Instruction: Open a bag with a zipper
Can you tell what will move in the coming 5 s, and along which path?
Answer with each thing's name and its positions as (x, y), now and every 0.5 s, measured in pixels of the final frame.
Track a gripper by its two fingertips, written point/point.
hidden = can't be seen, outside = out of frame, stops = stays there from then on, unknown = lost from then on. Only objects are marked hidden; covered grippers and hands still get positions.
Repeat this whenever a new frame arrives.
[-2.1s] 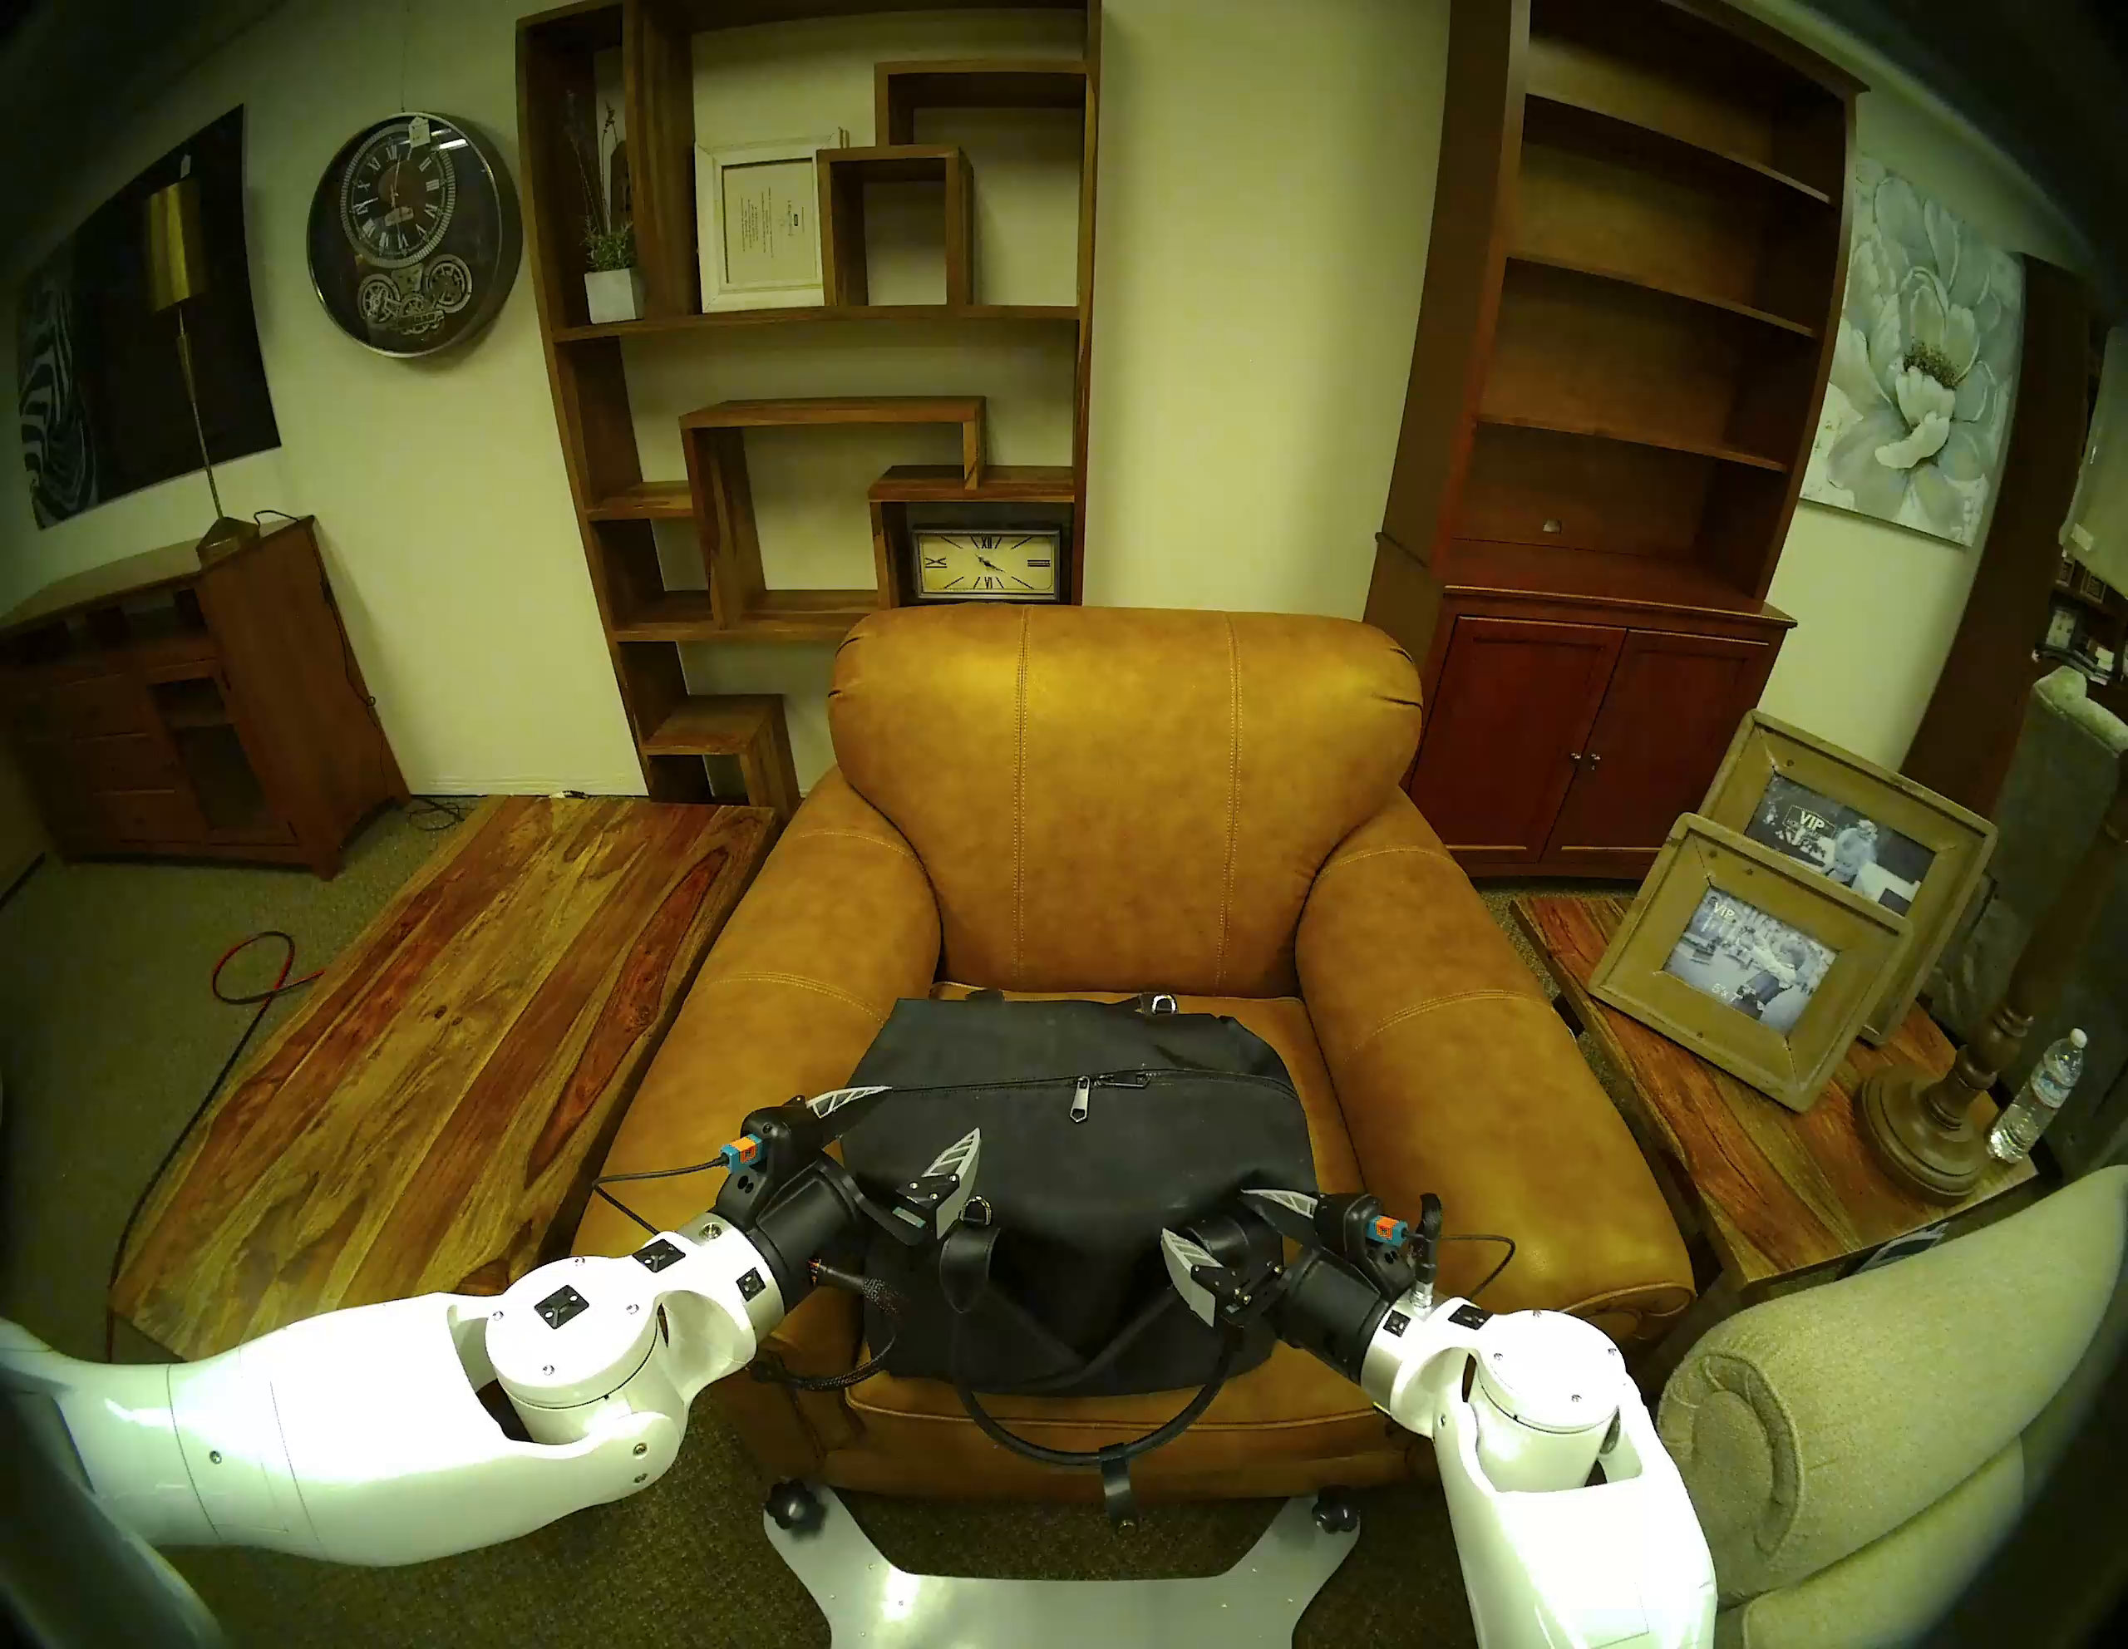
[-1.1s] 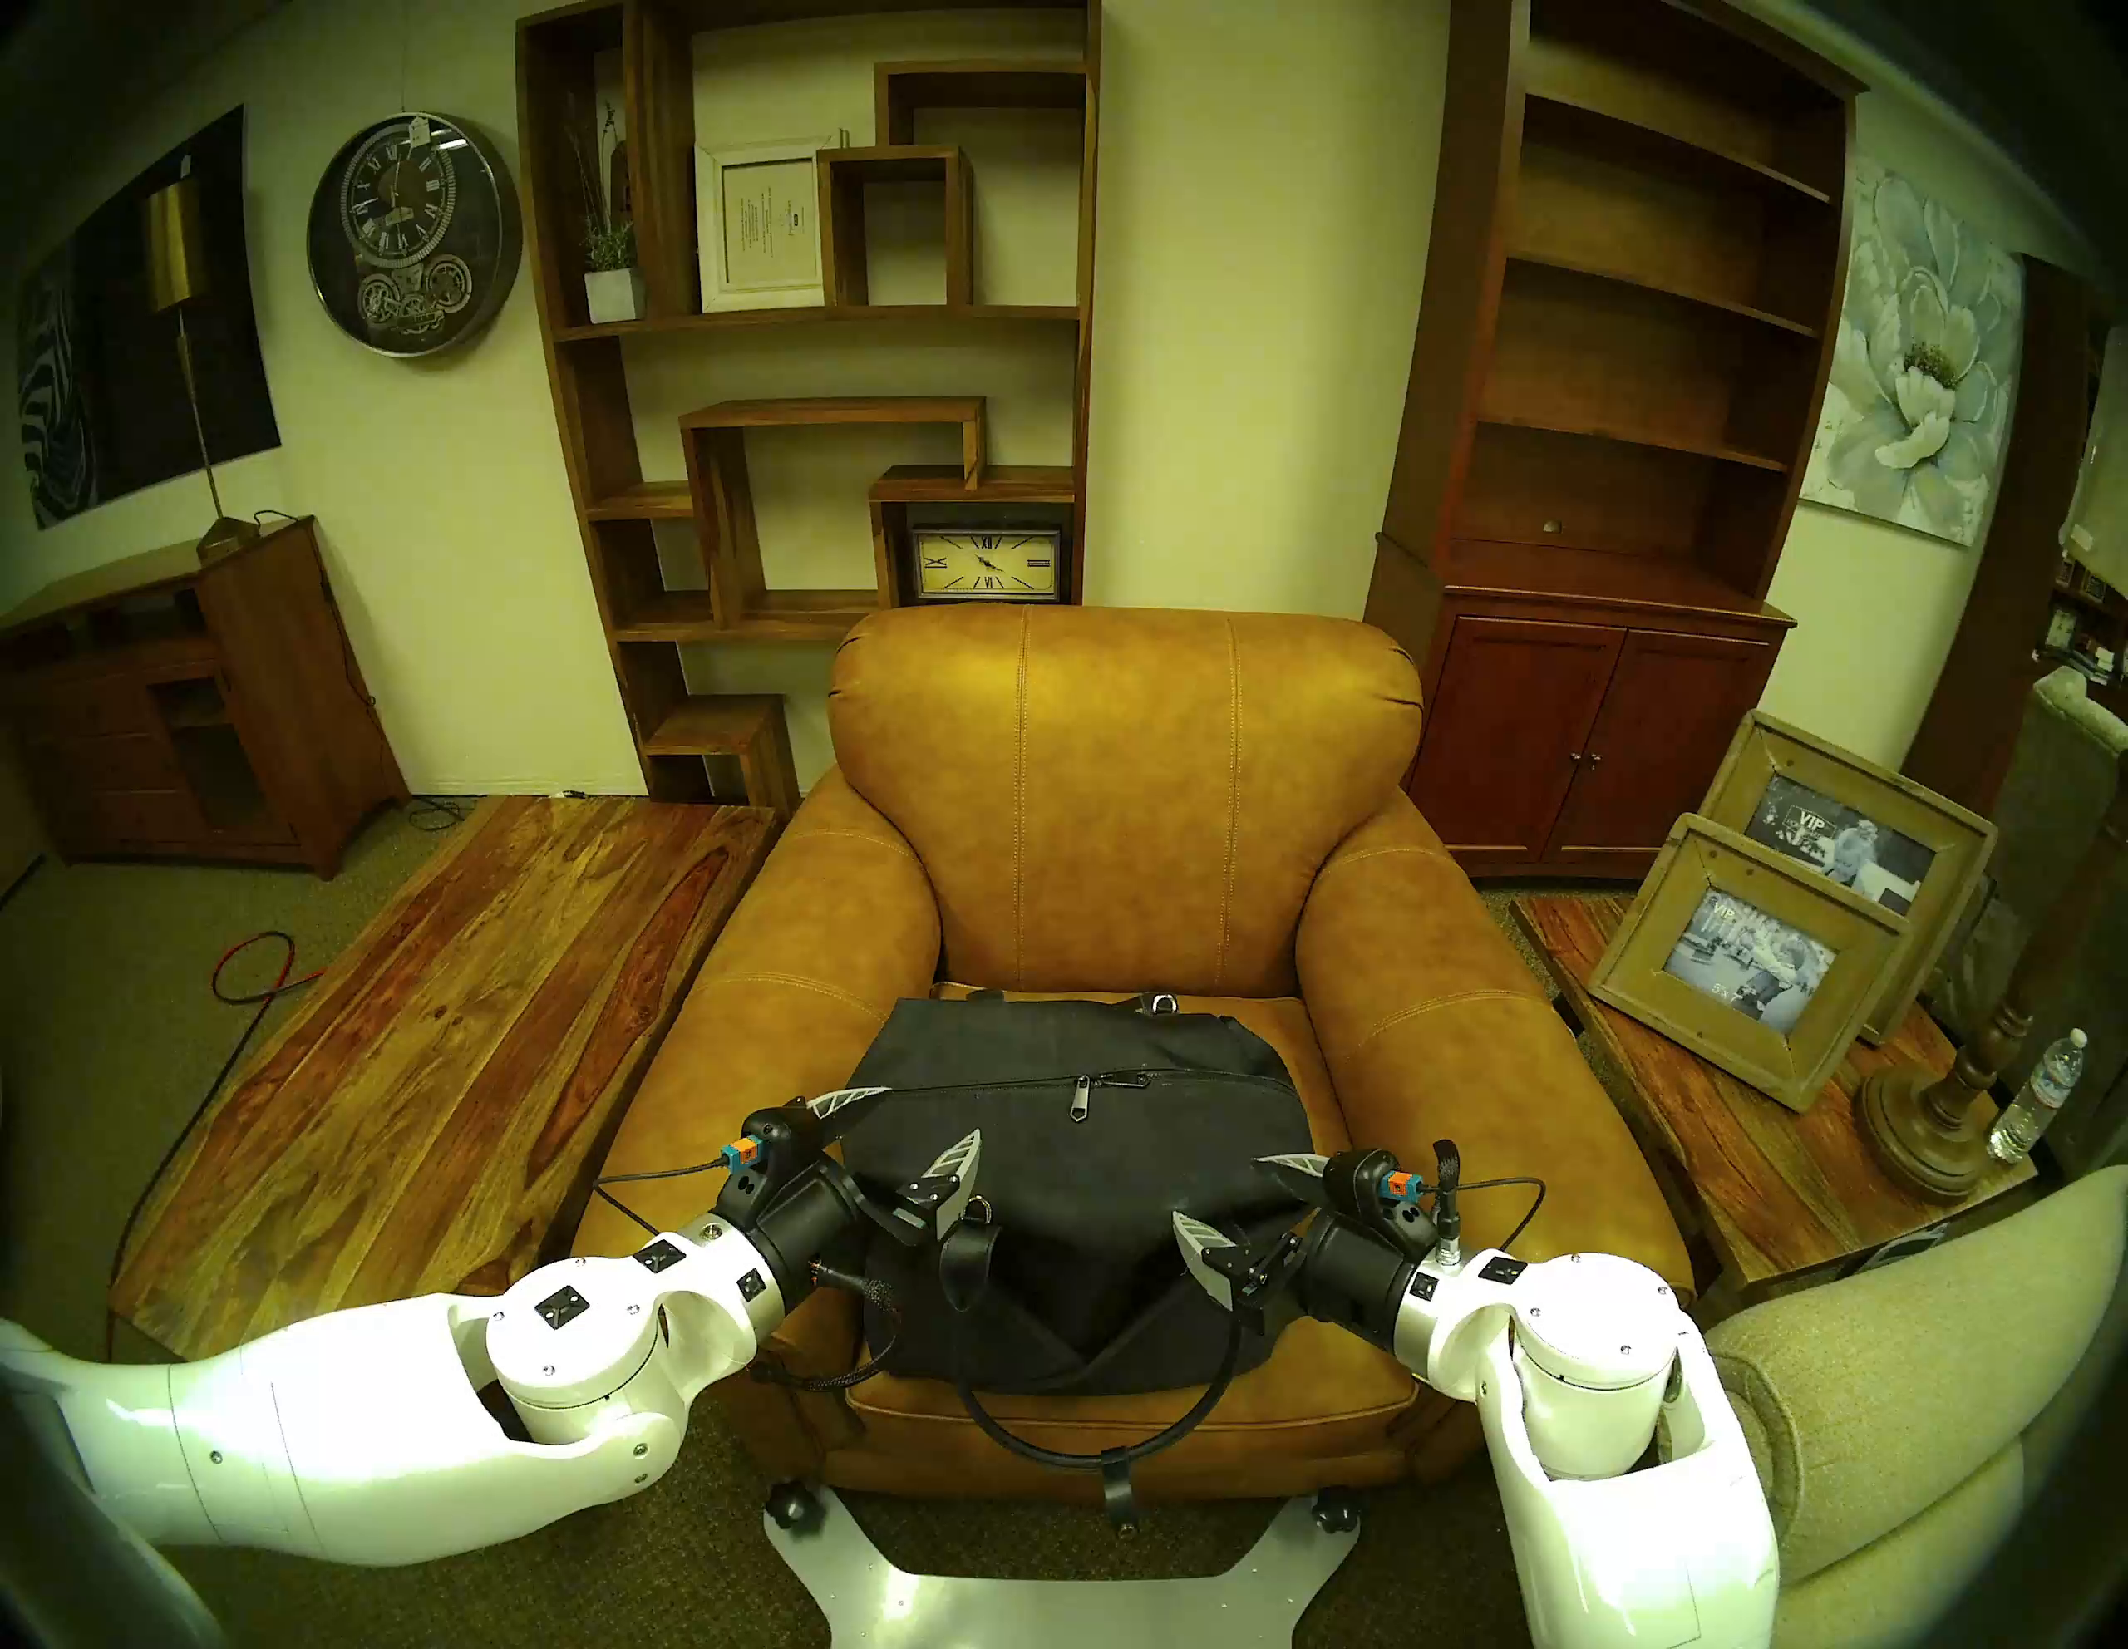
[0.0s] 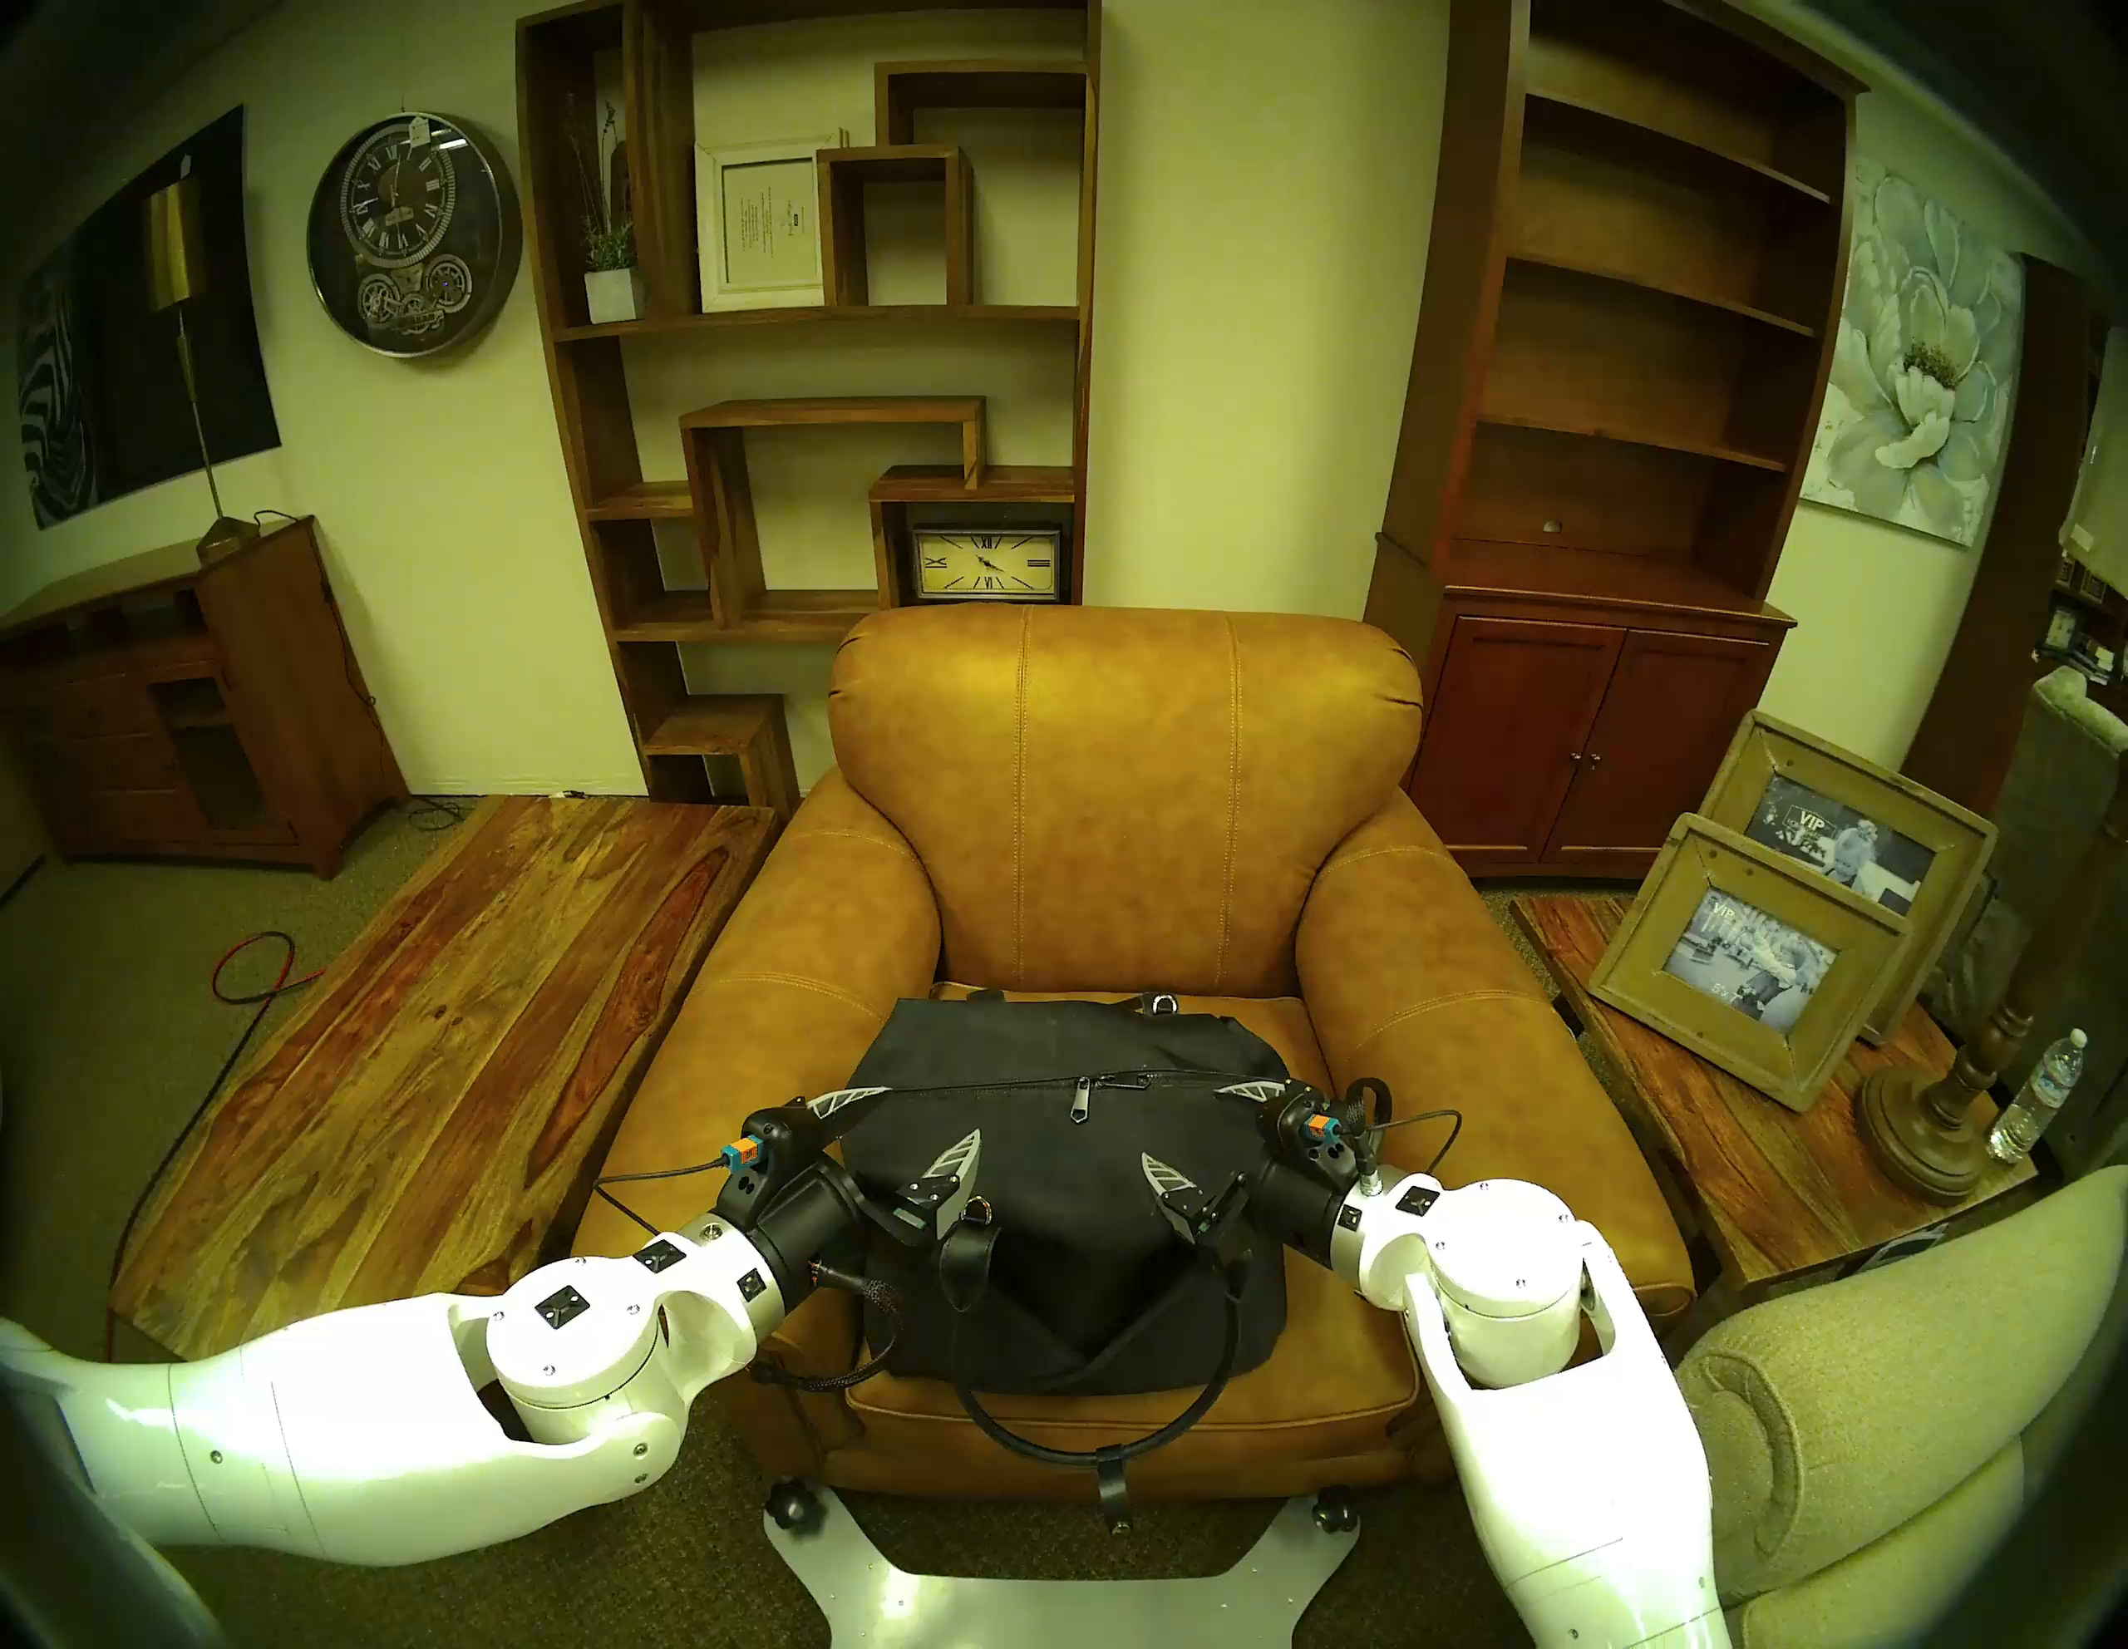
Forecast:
robot's right gripper: (1211, 1092)/(1142, 1154) (1187, 1072)/(1124, 1132) (1169, 1072)/(1112, 1132) (1148, 1048)/(1098, 1110) (1146, 1038)/(1097, 1100) (1145, 1053)/(1097, 1114) (1140, 1065)/(1103, 1113) (1129, 1095)/(1109, 1123) (1137, 1074)/(1092, 1136) (1122, 1075)/(1077, 1137) (1110, 1085)/(1078, 1130)

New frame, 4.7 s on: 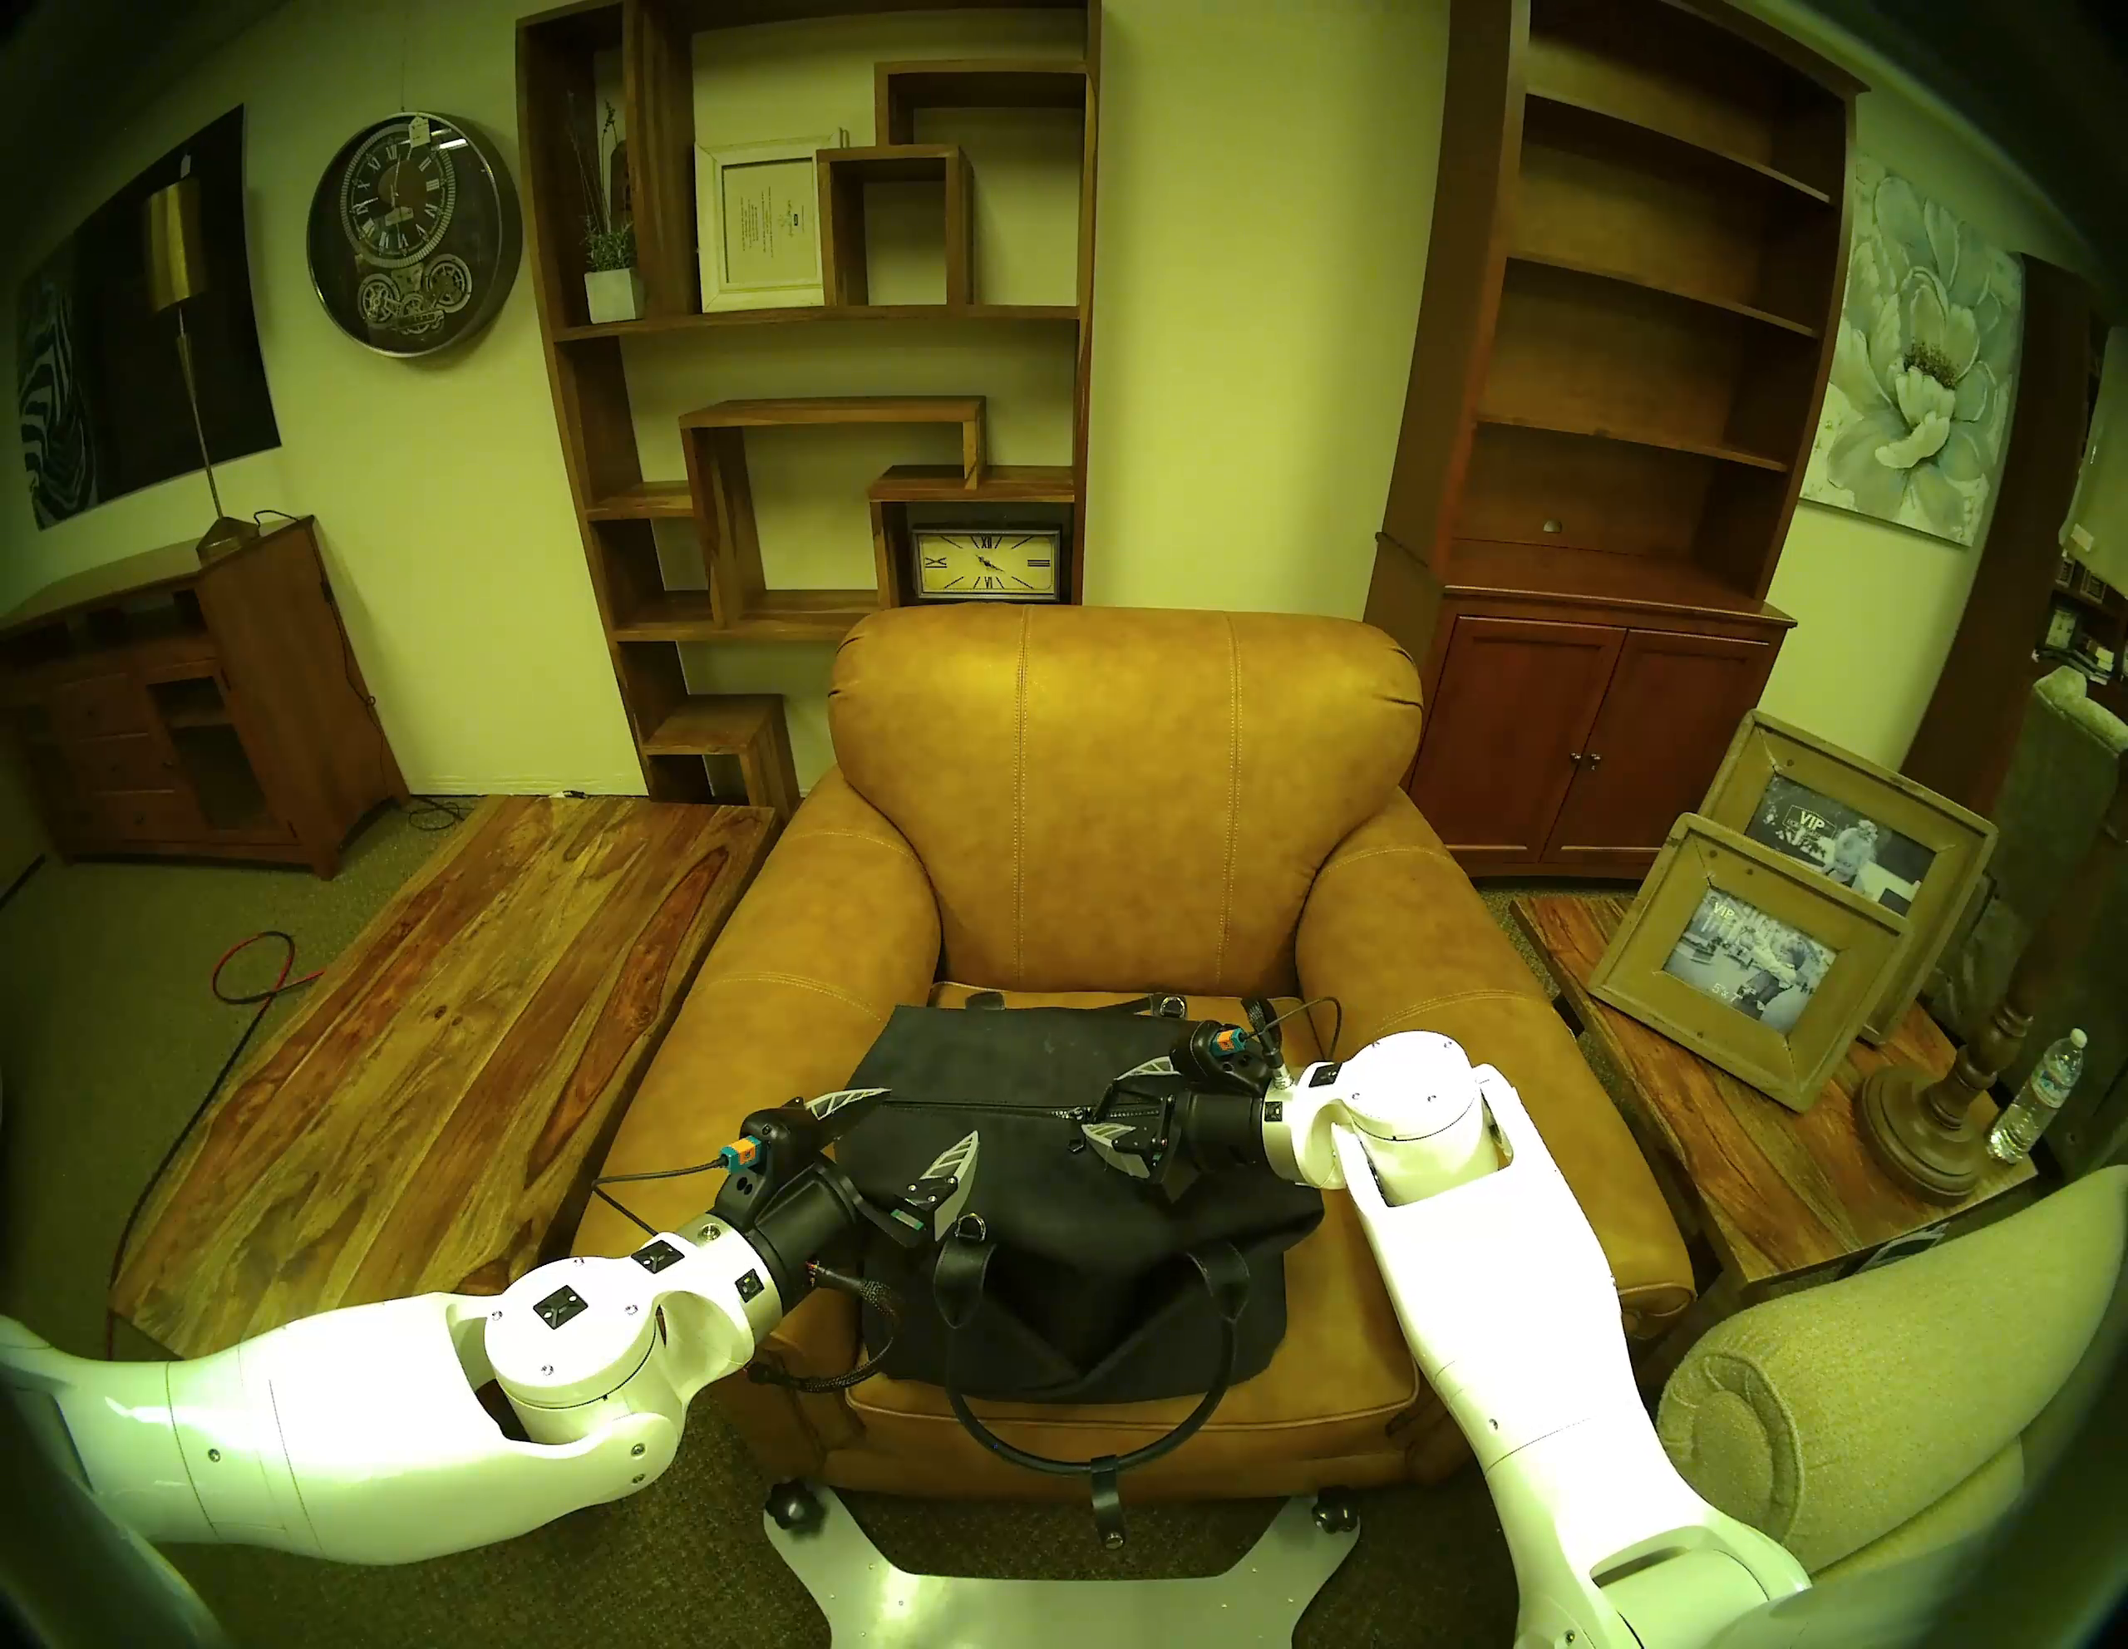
robot's left gripper: (890, 1090)/(977, 1130) (890, 1090)/(977, 1130) (890, 1090)/(977, 1130) (890, 1090)/(977, 1130) (890, 1090)/(977, 1130) (890, 1090)/(977, 1130) (890, 1090)/(977, 1130) (891, 1090)/(979, 1131) (953, 1113)/(1038, 1170) (1013, 1113)/(1090, 1178) (1044, 1114)/(1112, 1183)
robot's right gripper: (1117, 1077)/(1076, 1135) (1111, 1085)/(1075, 1134) (1122, 1068)/(1072, 1125) (1109, 1070)/(1066, 1117) (1096, 1076)/(1061, 1113) (1089, 1084)/(1072, 1103) (1108, 1103)/(1088, 1126) (1106, 1107)/(1103, 1111) stops

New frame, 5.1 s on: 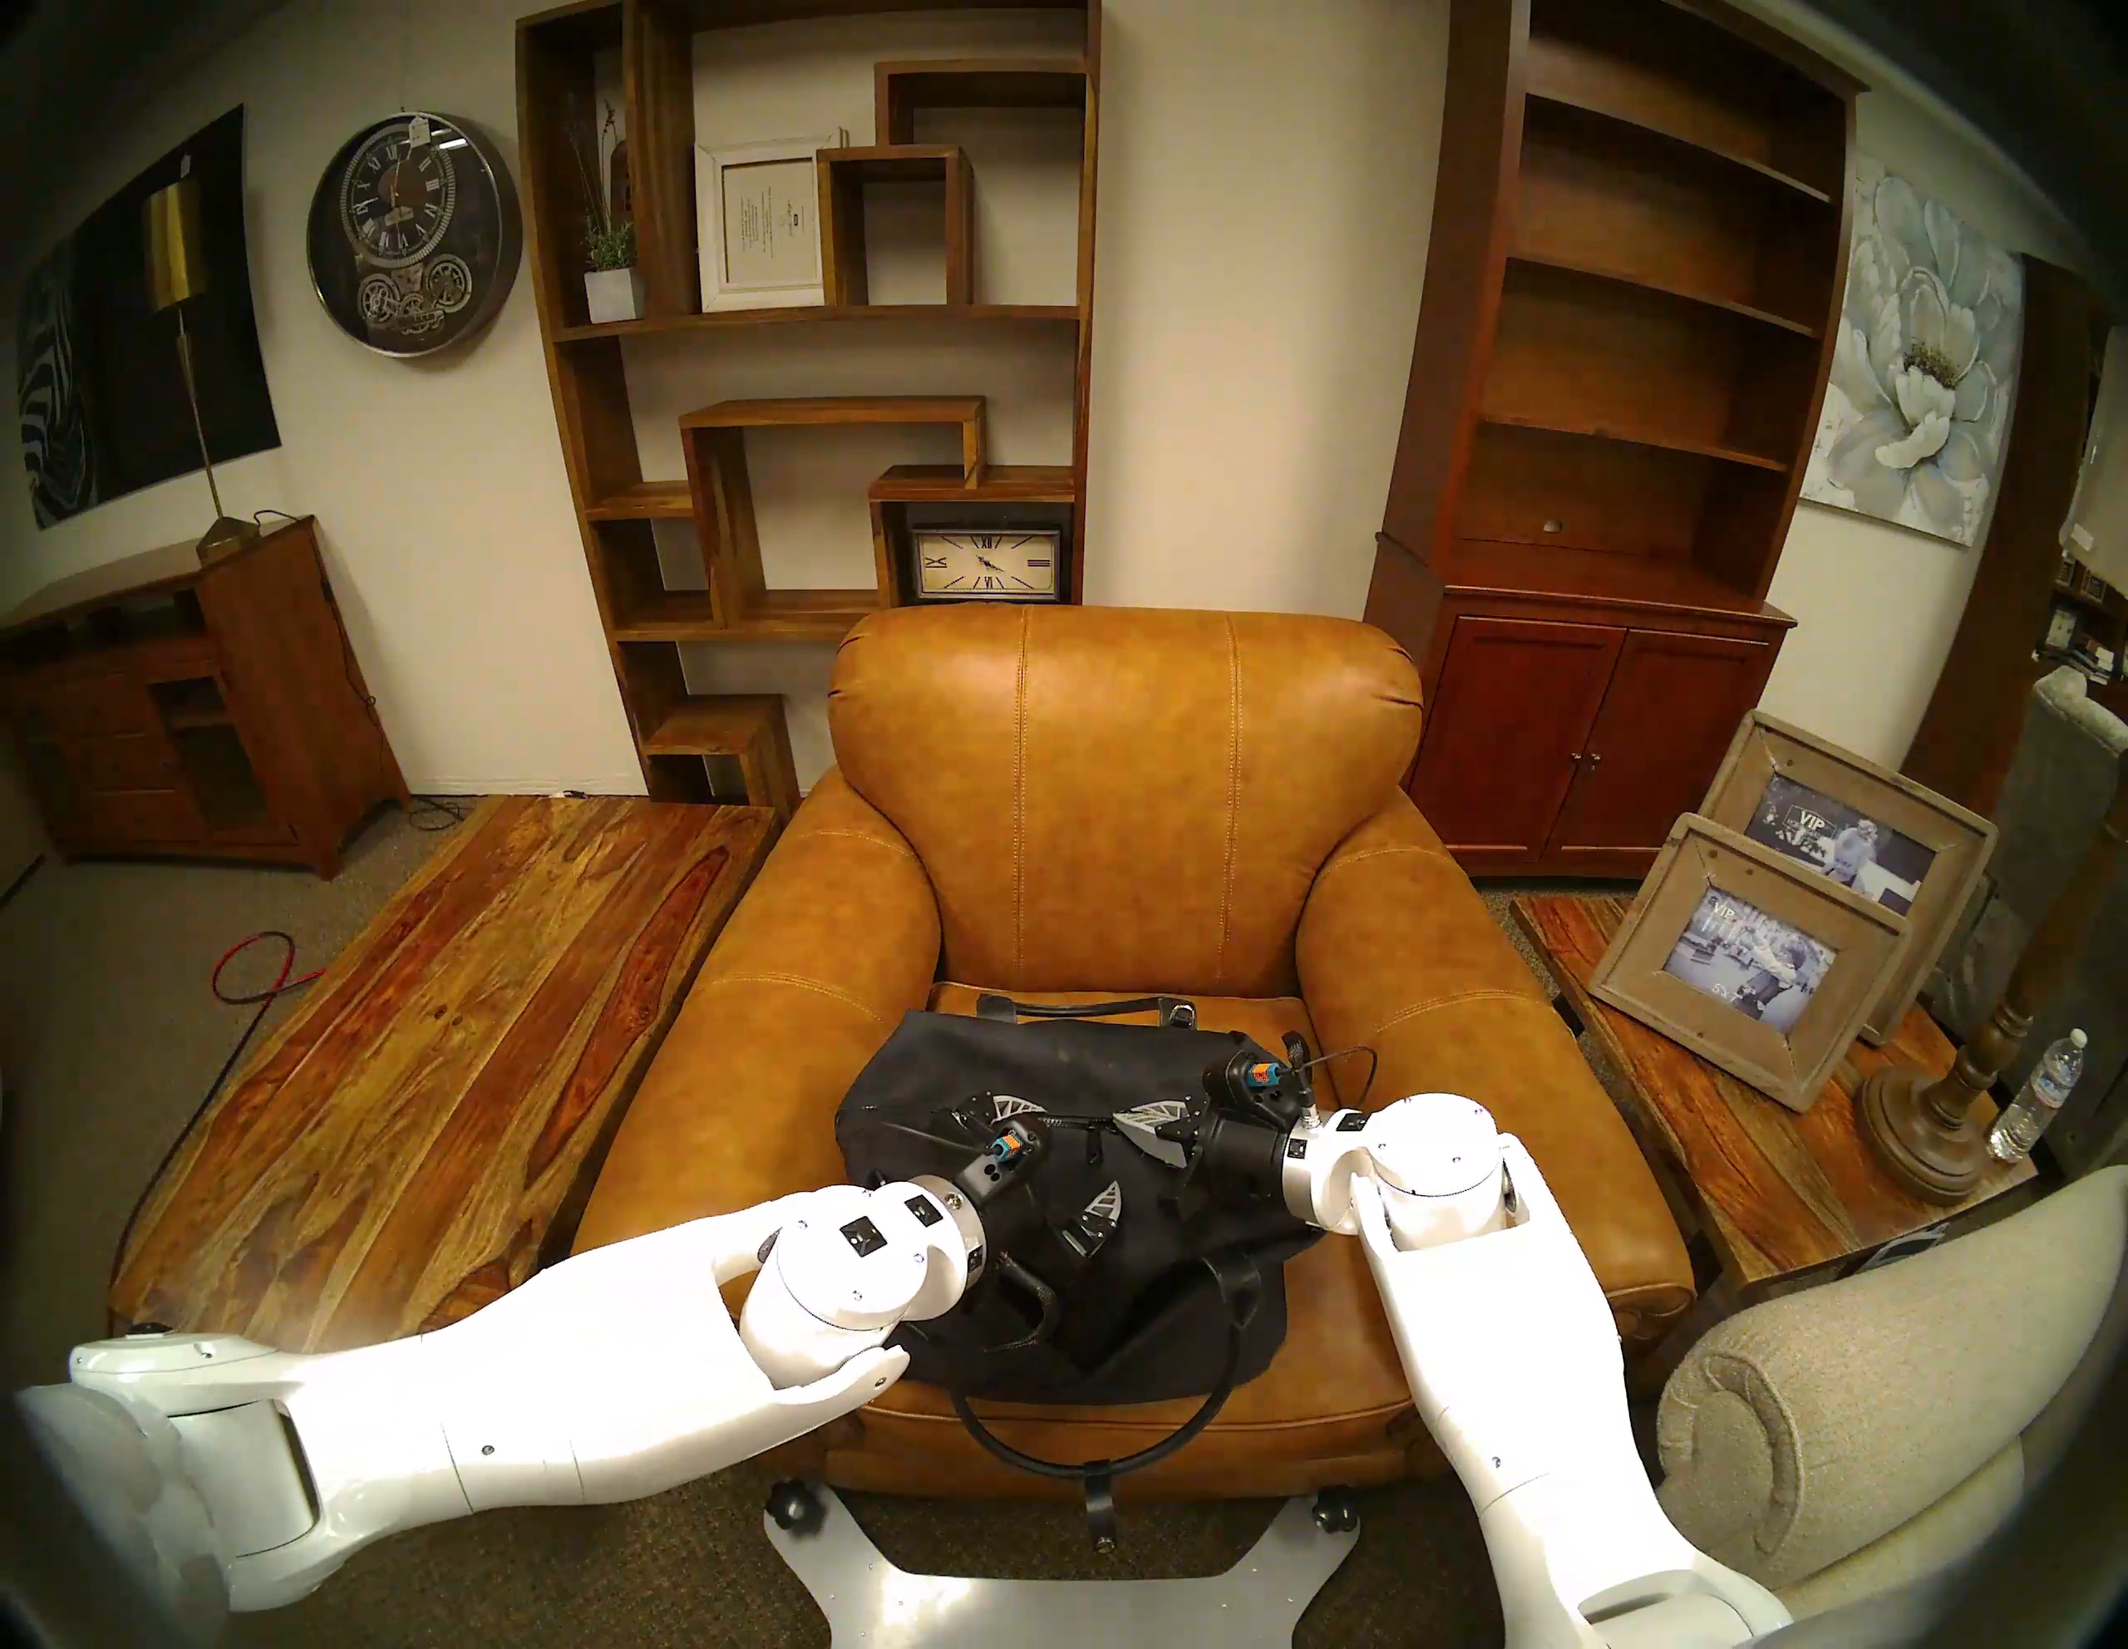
robot's left gripper: (1044, 1110)/(1113, 1179) (1050, 1095)/(1118, 1161) (1076, 1120)/(1114, 1157) (1060, 1117)/(1062, 1119) (1054, 1102)/(1122, 1169) (1068, 1120)/(1133, 1191) (1068, 1104)/(1125, 1164) (1063, 1108)/(1103, 1149) (1071, 1108)/(1118, 1155) stops

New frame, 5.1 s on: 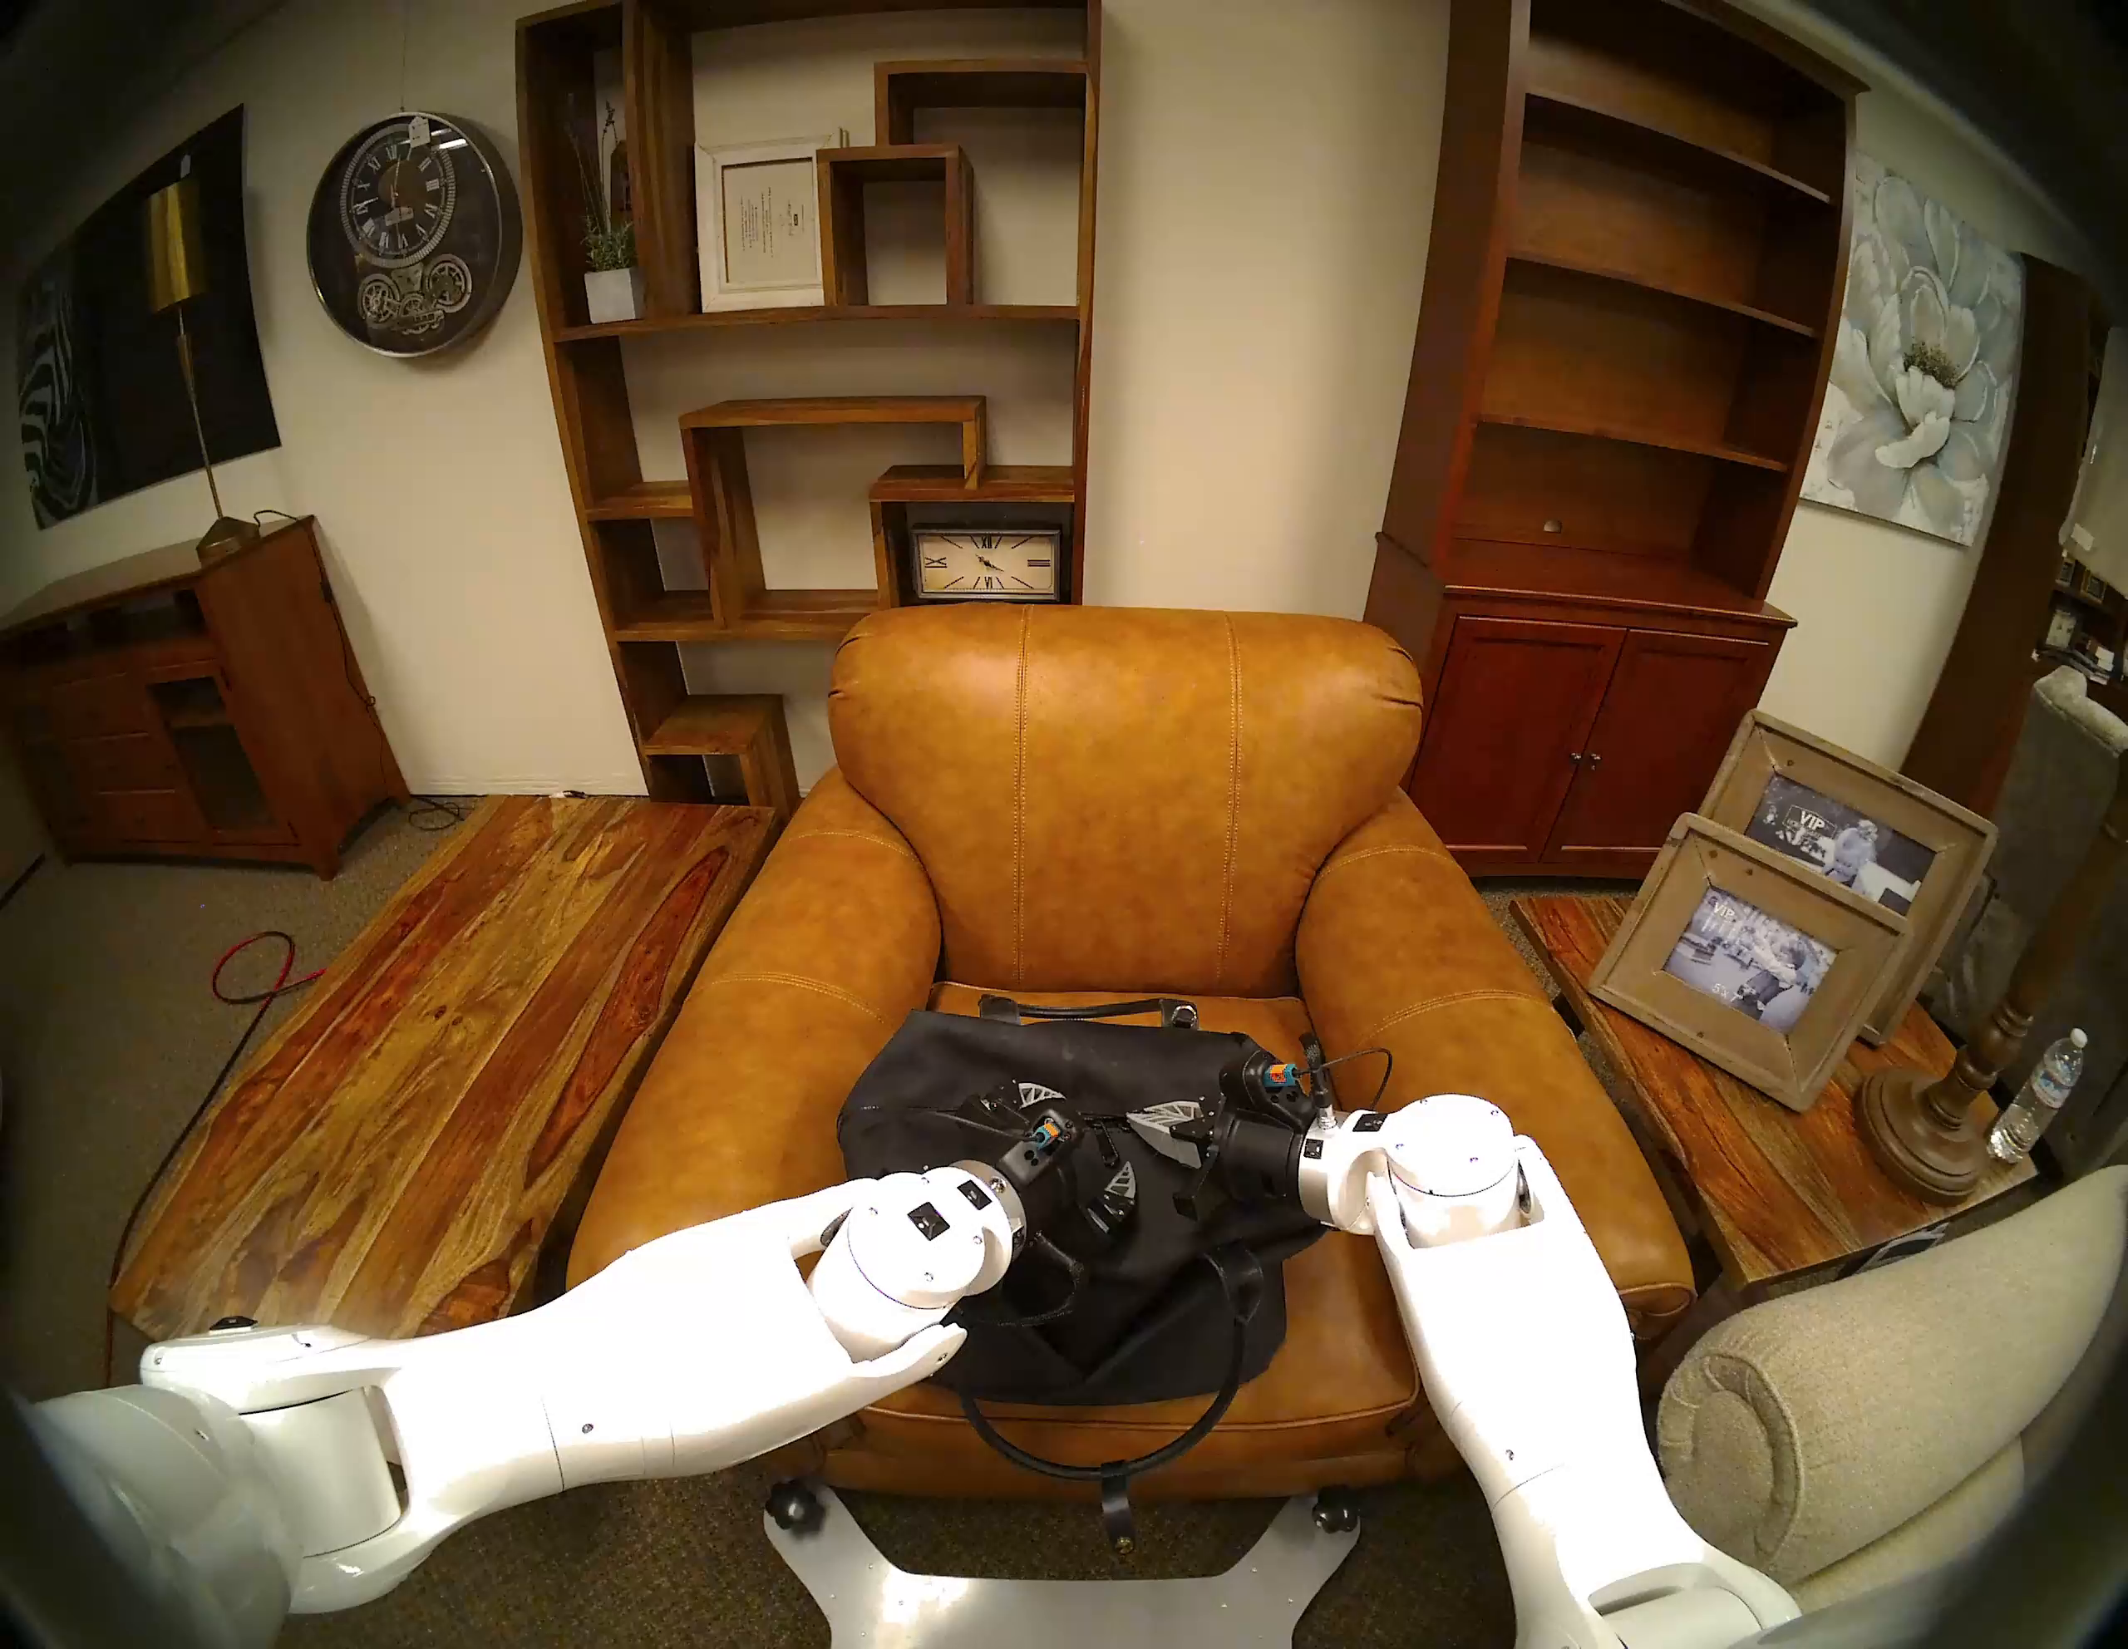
robot's left gripper: (1061, 1097)/(1125, 1160) (1062, 1095)/(1117, 1150) (1080, 1116)/(1100, 1136) (1084, 1124)/(1088, 1127) (1062, 1113)/(1066, 1116) (1023, 1105)/(1026, 1108) (978, 1090)/(980, 1093) (936, 1084)/(939, 1086) (874, 1086)/(876, 1088) (837, 1098)/(840, 1100) (839, 1105)/(841, 1106)
robot's right gripper: (1133, 1115)/(1132, 1117) (1135, 1114)/(1133, 1116) (1135, 1115)/(1134, 1117) (1136, 1116)/(1135, 1118) (1148, 1109)/(1146, 1111) (1196, 1101)/(1194, 1102) (1245, 1087)/(1243, 1088) (1276, 1086)/(1274, 1087) (1291, 1094)/(1289, 1094) (1314, 1096)/(1312, 1096) (1367, 1100)/(1365, 1100)

